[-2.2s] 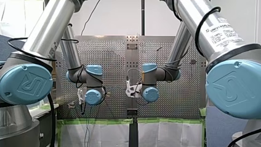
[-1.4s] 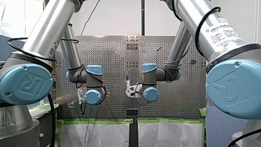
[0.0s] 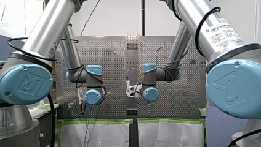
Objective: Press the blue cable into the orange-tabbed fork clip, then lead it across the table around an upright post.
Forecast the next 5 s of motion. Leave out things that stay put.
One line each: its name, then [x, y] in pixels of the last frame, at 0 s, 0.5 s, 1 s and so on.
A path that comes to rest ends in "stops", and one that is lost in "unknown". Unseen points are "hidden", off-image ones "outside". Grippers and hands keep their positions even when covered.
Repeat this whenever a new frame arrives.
blue cable: [93, 110] [93, 110] [93, 110] [93, 112] [93, 115] [93, 116] [93, 114] [93, 112] [92, 112] [91, 114] [91, 115]
robot's left gripper: [103, 90] [103, 90] [103, 90] [102, 91] [101, 96] [101, 96] [101, 96] [101, 91] [98, 91] [95, 96] [91, 101]
robot's right gripper: [140, 87] [140, 87] [140, 87] [140, 87] [141, 101] [141, 102] [141, 102] [141, 91] [137, 90] [135, 96] [134, 102]

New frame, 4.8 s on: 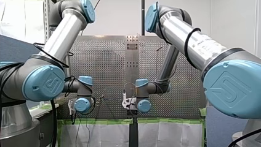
robot's left gripper: [92, 101] [90, 104] [89, 102] [91, 102] [92, 100] [93, 99] [93, 99] [92, 98] [91, 100] [92, 107] [95, 103]
robot's right gripper: [135, 100] [135, 100] [137, 100] [139, 102] [140, 103] [142, 102] [145, 100] stops

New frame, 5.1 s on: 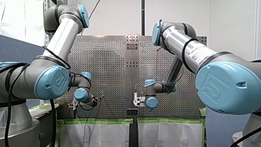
robot's left gripper: [95, 103] [95, 99] [99, 100] [99, 100] [103, 98] [109, 96] [108, 96] [107, 98] [107, 97] [107, 95] [107, 95]

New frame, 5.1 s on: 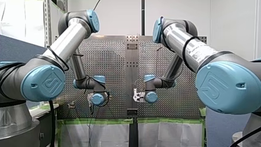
blue cable: [96, 112] [97, 110] [98, 106] [99, 103] [101, 100] [102, 97] [103, 94] [104, 92] [104, 90] [105, 89] [106, 88]
robot's left gripper: [107, 95] [108, 95] [109, 95] [111, 93] [112, 83] [116, 69] [121, 60] [125, 52] [128, 45] [131, 39] [133, 39]
robot's right gripper: [145, 96] [143, 83] [142, 67] [142, 54] [142, 48] [144, 44] [145, 41] [148, 41] [152, 38] [156, 38] [161, 35]

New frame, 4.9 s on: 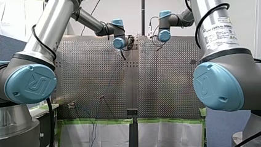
blue cable: [106, 88] [107, 88] [108, 88] [110, 89] [112, 88] [113, 88] [115, 87] [116, 87] [118, 86] [121, 84] [124, 84]
robot's left gripper: [132, 39] [137, 38] [140, 43] [142, 47] [142, 51] [144, 53] [143, 55] [143, 57] stops
robot's right gripper: [160, 36] [165, 36] [169, 38] [173, 40] [175, 50] [176, 62] [176, 67] [178, 73] [174, 78] [177, 92] [180, 99]

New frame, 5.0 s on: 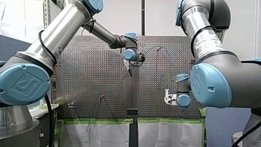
blue cable: [124, 84] [127, 83] [130, 82] [132, 82] [132, 82] [132, 82] [131, 82] [131, 82] [131, 86] [127, 106] [122, 123]
robot's left gripper: [143, 58] [142, 60] [142, 61] [140, 61] [141, 55] [143, 53] [147, 38] [151, 37] [154, 37] stops
robot's right gripper: [180, 99] [184, 103] [190, 109] [192, 117] [189, 124] [187, 125] [181, 124] [181, 125] [187, 125] [197, 117] [200, 112]

